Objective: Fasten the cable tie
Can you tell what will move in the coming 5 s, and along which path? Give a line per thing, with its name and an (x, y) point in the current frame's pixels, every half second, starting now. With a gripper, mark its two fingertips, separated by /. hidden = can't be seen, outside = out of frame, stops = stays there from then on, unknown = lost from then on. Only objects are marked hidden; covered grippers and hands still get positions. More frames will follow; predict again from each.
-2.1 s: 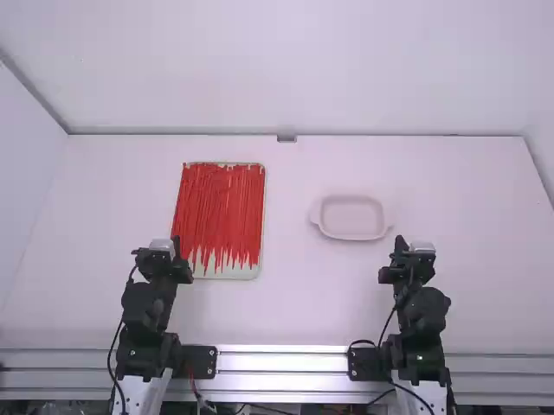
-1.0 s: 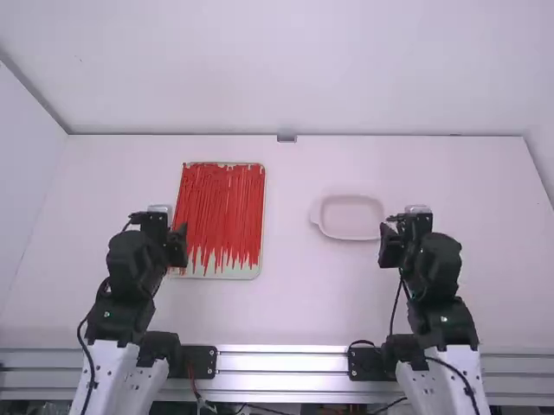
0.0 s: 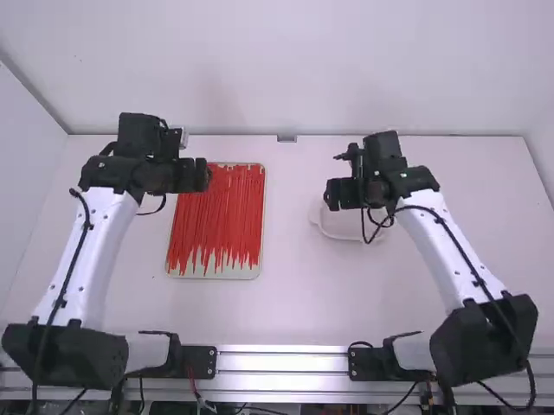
robot's left gripper: (178, 178)/(212, 176) (187, 190)/(222, 186) (187, 189)/(221, 186) (186, 176)/(221, 174) (189, 167)/(223, 165) (198, 169)/(228, 167) (209, 182)/(221, 180) (214, 189)/(219, 188) (215, 189)/(218, 188) (215, 191)/(218, 191) (216, 197)/(216, 197)
robot's right gripper: (324, 197)/(356, 193) (299, 208)/(331, 200) (298, 212)/(331, 203) (322, 208)/(360, 202) (329, 203)/(367, 197) (326, 208)/(363, 202) (318, 212)/(354, 205) (321, 210)/(357, 204) (320, 207)/(357, 202) stops

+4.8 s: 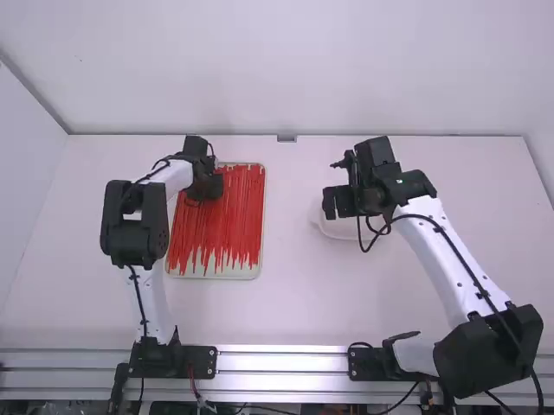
red cable tie: (208, 213) (209, 213) (203, 186) (190, 154) (186, 199) (214, 192) (241, 162) (267, 169) (269, 164) stops
robot's left gripper: (215, 195)/(217, 195) (216, 197)/(216, 197) (210, 169)/(210, 169) (192, 144)/(192, 144) (190, 192)/(190, 192) (214, 192)/(214, 192) (243, 161)/(243, 161) (268, 169)/(268, 169) (270, 165)/(270, 165) stops
robot's right gripper: (323, 205)/(360, 201) (323, 203)/(359, 198) (322, 202)/(358, 198) (317, 197)/(353, 191) (310, 197)/(344, 188) (290, 194)/(317, 179) (279, 178)/(292, 151) (274, 164)/(280, 129) (268, 157)/(270, 142) (269, 152)/(270, 146) (270, 148)/(270, 148)

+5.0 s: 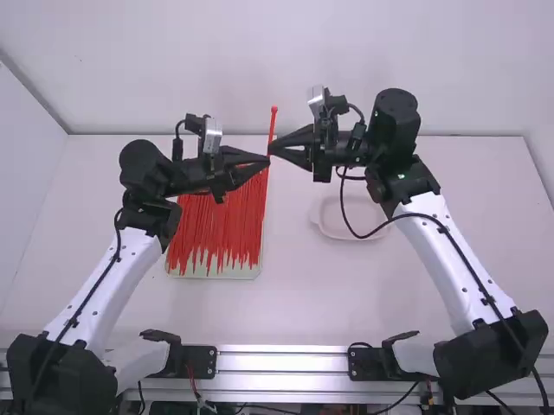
red cable tie: (268, 160) (268, 158) (275, 165) (282, 171) (282, 169) (282, 169) (281, 159) (280, 142) (279, 126) (275, 123) (286, 110)
robot's left gripper: (270, 161)/(270, 161) (268, 153)/(271, 165) (245, 136)/(251, 167) (263, 107)/(259, 131) (286, 118)/(282, 134) (285, 120)/(279, 137) (291, 130)/(289, 135) (289, 127)/(289, 127) (283, 92)/(283, 92) (276, 78)/(276, 78) (276, 54)/(270, 91)
robot's right gripper: (270, 148)/(270, 148) (270, 146)/(270, 146) (283, 151)/(283, 151) (283, 158)/(283, 158) (283, 157)/(283, 157) (283, 156)/(283, 156) (283, 156)/(283, 156) (282, 175)/(285, 151) (270, 190)/(275, 160) (272, 178)/(273, 171) (278, 170)/(278, 170)

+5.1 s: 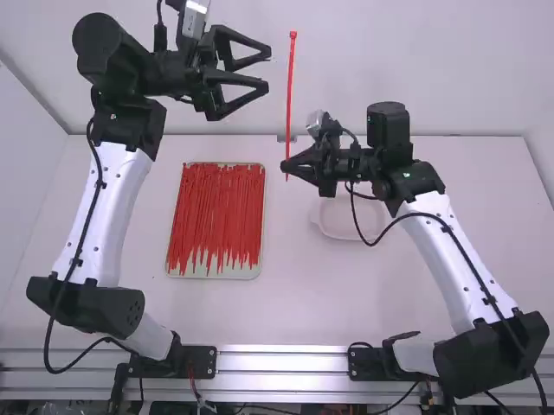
red cable tie: (289, 106) (319, 80) (347, 88) (339, 91) (322, 92) (308, 96) (294, 102) (293, 101) (263, 88) (268, 114) (273, 132)
robot's left gripper: (270, 51)/(266, 87) (254, 50)/(265, 75) (247, 45)/(265, 68) (237, 45)/(261, 60) (257, 54)/(280, 69) (261, 54)/(283, 65) (278, 61)/(285, 65) (281, 59)/(281, 59) (250, 49)/(250, 49) (259, 73)/(259, 73) (266, 91)/(266, 91)
robot's right gripper: (281, 167)/(281, 167) (306, 137)/(306, 137) (336, 132)/(336, 132) (352, 146)/(352, 146) (334, 145)/(334, 145) (332, 145)/(332, 145) (325, 148)/(325, 148) (312, 148)/(329, 146) (270, 176)/(317, 160) (300, 169)/(352, 140) (305, 159)/(335, 116)

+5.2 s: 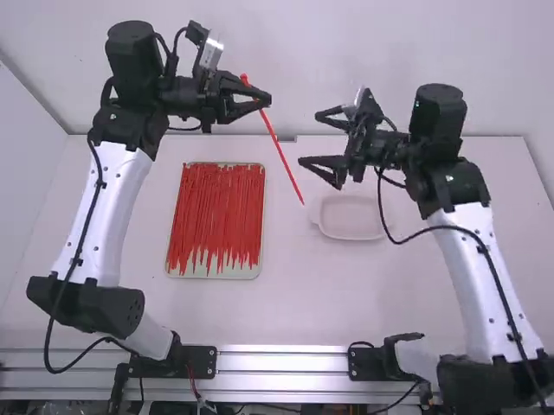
red cable tie: (274, 139) (282, 143) (283, 139) (285, 120) (289, 94) (290, 85) (284, 94) (280, 102) stops
robot's left gripper: (270, 98)/(270, 98) (279, 102)/(279, 102) (283, 100)/(283, 100) (274, 55)/(276, 86) (269, 35)/(269, 77) (266, 24)/(268, 72) (276, 39)/(276, 68) (275, 41)/(275, 63) (275, 41)/(275, 56) (274, 41)/(275, 51) (275, 43)/(275, 50)
robot's right gripper: (300, 160)/(317, 117) (283, 165)/(284, 141) (283, 154)/(283, 154) (292, 120)/(292, 120) (289, 108)/(289, 108) (288, 101)/(288, 101) (279, 114)/(279, 114) (278, 117)/(278, 117) stops

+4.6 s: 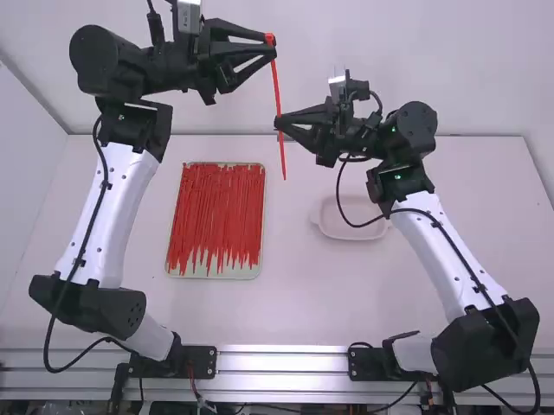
red cable tie: (279, 107) (278, 105) (278, 108) (276, 113) (265, 125) (259, 131) (257, 139) (262, 149) (266, 159) (270, 165) (274, 166)
robot's left gripper: (274, 41)/(275, 51) (275, 45)/(275, 49) (276, 48)/(276, 48) (274, 53)/(274, 53) (264, 65)/(264, 65) (268, 79)/(268, 79) (258, 87)/(258, 87) (262, 107)/(262, 107) (264, 116)/(264, 116) (263, 112)/(263, 112) (269, 114)/(269, 114)
robot's right gripper: (276, 121)/(276, 121) (277, 119)/(277, 119) (276, 121)/(276, 121) (276, 143)/(281, 110) (280, 167)/(289, 147) (287, 169)/(295, 122) (293, 169)/(296, 121) (285, 180)/(281, 138) (289, 195)/(285, 154) (284, 198)/(282, 175) (279, 198)/(277, 184)

